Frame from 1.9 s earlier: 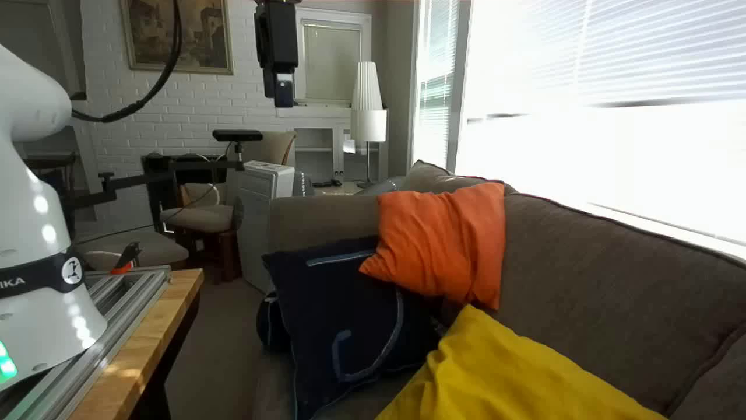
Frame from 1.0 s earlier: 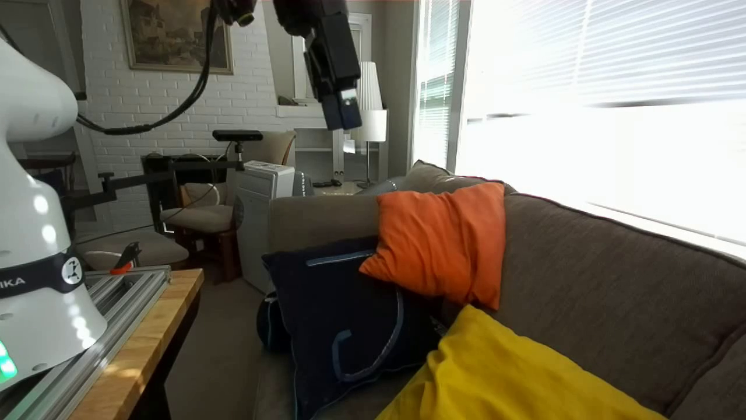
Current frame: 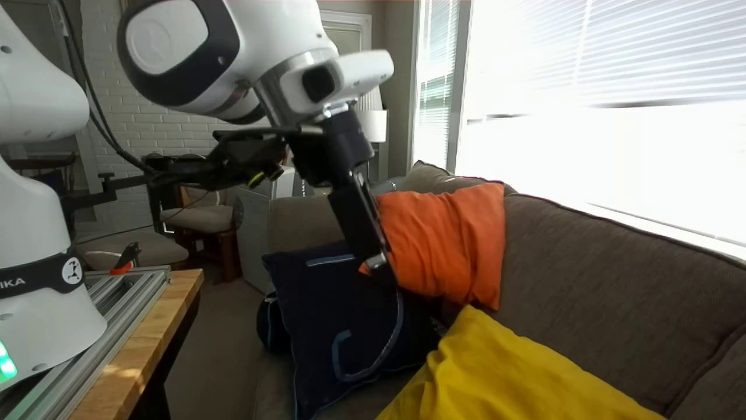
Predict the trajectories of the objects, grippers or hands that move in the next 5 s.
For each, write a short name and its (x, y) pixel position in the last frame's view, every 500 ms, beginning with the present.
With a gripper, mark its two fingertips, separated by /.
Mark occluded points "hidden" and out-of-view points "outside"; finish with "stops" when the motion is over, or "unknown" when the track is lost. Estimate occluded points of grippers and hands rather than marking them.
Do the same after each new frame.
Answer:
gripper: (389, 284)/(384, 254) (316, 352)/(334, 309) (312, 354)/(330, 311) (320, 350)/(333, 307) (365, 295)/(354, 266) (381, 352)/(357, 321) outside/(334, 395) outside/(337, 404) outside/(367, 405) outside/(380, 411) outside

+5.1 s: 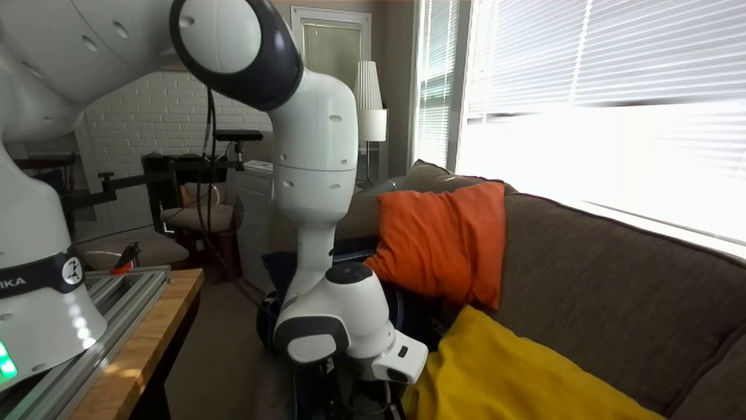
yellow pillow: (501, 391) (462, 400) (427, 402) (409, 396) (401, 390) (395, 401) stops
gripper: outside (360, 410)/(359, 406) (316, 387)/(317, 383) (325, 357)/(326, 354) (327, 337)/(328, 334) (322, 337)/(325, 330) (361, 293)/(364, 268) (380, 257)/(369, 226) (376, 276)/(364, 244) (382, 283)/(371, 251) (399, 286)/(388, 255)

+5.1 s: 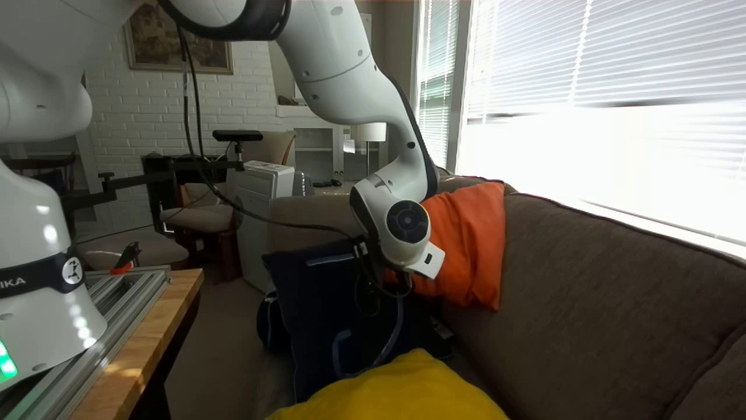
orange pillow: (441, 244) (445, 244) (446, 252) (443, 281) (465, 341) (466, 349) (466, 359) (459, 366) (451, 375) (435, 373) (431, 374)
gripper: (401, 284)/(390, 254) (403, 276)/(397, 260) (426, 268)/(424, 264) (427, 283)/(425, 279) (447, 291)/(444, 287) (435, 309)/(431, 304) (442, 328)/(438, 322) (453, 341)/(448, 335) (458, 374)/(452, 367) (482, 377)/(455, 347) (458, 317)/(427, 278)

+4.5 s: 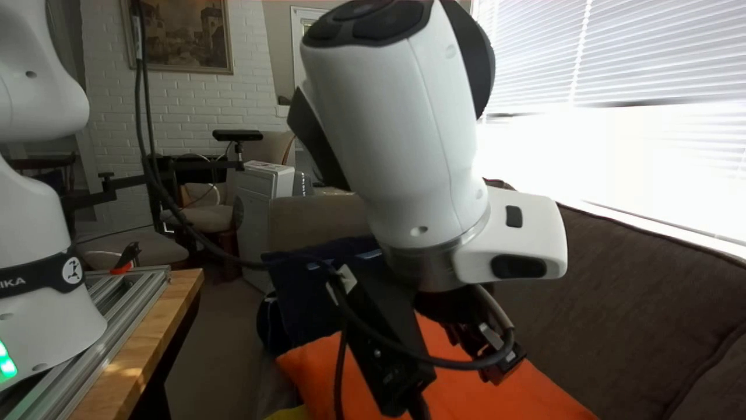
gripper: (484, 376)/(456, 344) (452, 313)/(423, 274) (382, 278)/(368, 249) (349, 260)/(338, 237) (328, 254)/(311, 238) (319, 257)/(299, 248) (319, 245)/(301, 238) (308, 245)/(295, 236) stops

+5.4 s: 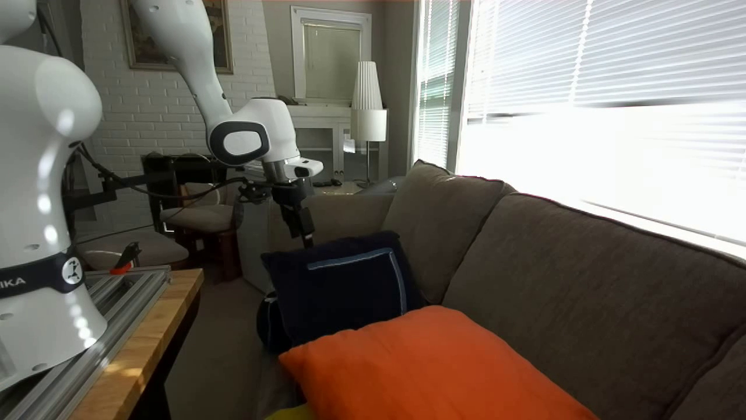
navy pillow with letter J: (350, 321) (350, 321) (350, 321) (350, 321) (350, 321) (351, 322) (352, 322) (355, 321) (362, 303) (368, 276) (362, 266)
gripper: (309, 245)/(296, 236) (310, 243)/(297, 234) (310, 248)/(298, 240) (316, 255)/(304, 251) (316, 248)/(306, 242) (309, 256)/(297, 251) (307, 264)/(299, 263) (312, 262)/(310, 262) (333, 235)/(331, 235) (358, 206)/(356, 205) (365, 168)/(363, 168)

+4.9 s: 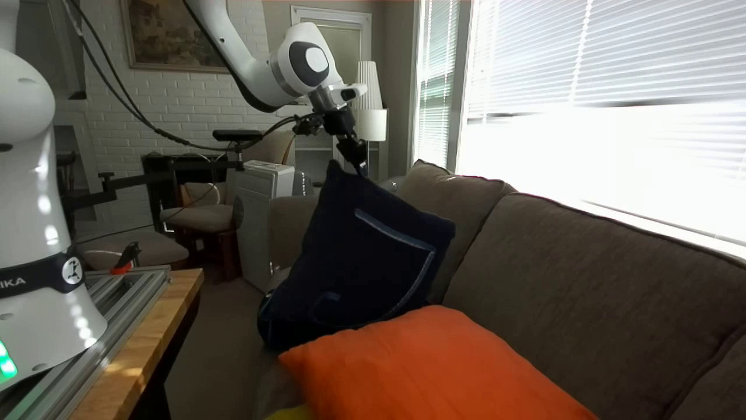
navy pillow with letter J: (361, 260) (368, 304) (362, 310) (356, 314) (356, 314) (356, 314) (356, 314) (354, 315) (350, 320) (356, 317) (358, 299)
gripper: (365, 176)/(363, 175) (366, 129)/(364, 128) (362, 146)/(353, 146) (353, 185)/(340, 180) (326, 237)/(312, 223) (345, 260)/(327, 242) (340, 281)/(323, 261) (330, 295)/(316, 274) (322, 330)/(312, 308) (331, 319)/(326, 311) (345, 270)/(345, 270)

